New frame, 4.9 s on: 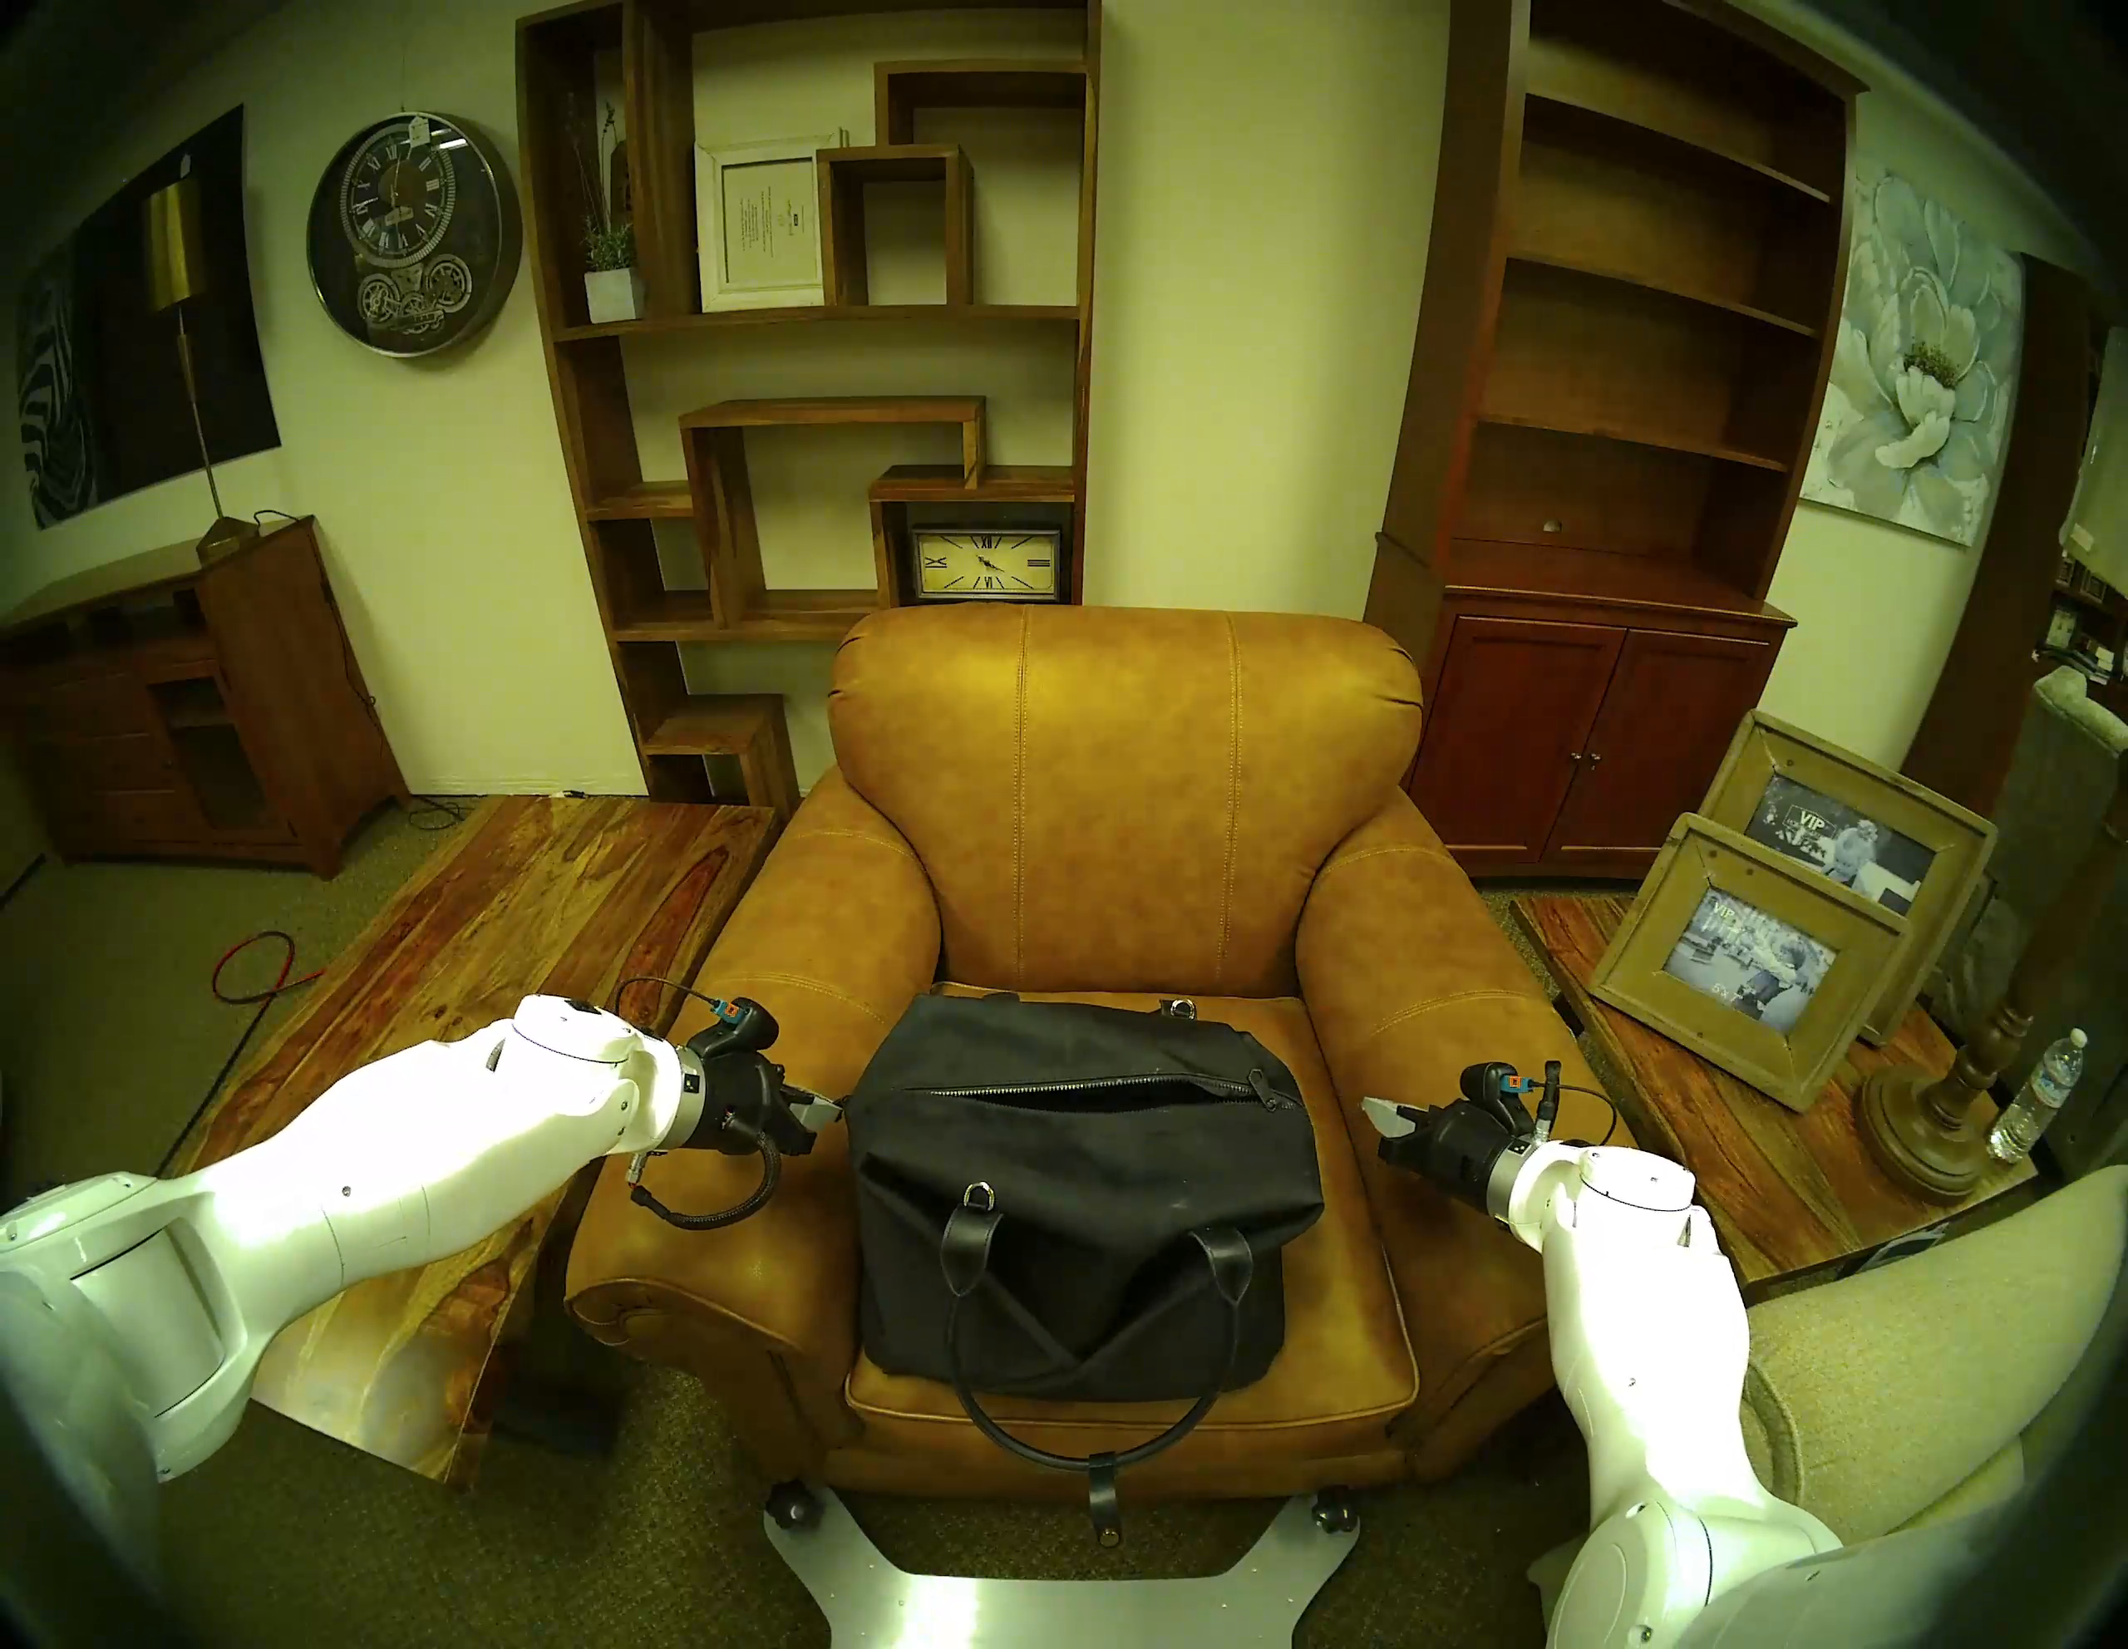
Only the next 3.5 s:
robot's left gripper: (837, 1105)/(839, 1106) (845, 1106)/(848, 1108) (848, 1120)/(850, 1121) (823, 1085)/(866, 1116) (847, 1079)/(897, 1128) (895, 1080)/(939, 1141) (952, 1101)/(990, 1178) (956, 1136)/(991, 1223)
robot's right gripper: (1363, 1100)/(1361, 1100) (1349, 1133)/(1347, 1133) (1332, 1150)/(1330, 1150) (1378, 1111)/(1317, 1120) (1386, 1060)/(1325, 1076) (1336, 1056)/(1277, 1082) (1300, 1062)/(1244, 1098) (1282, 1077)/(1227, 1126)

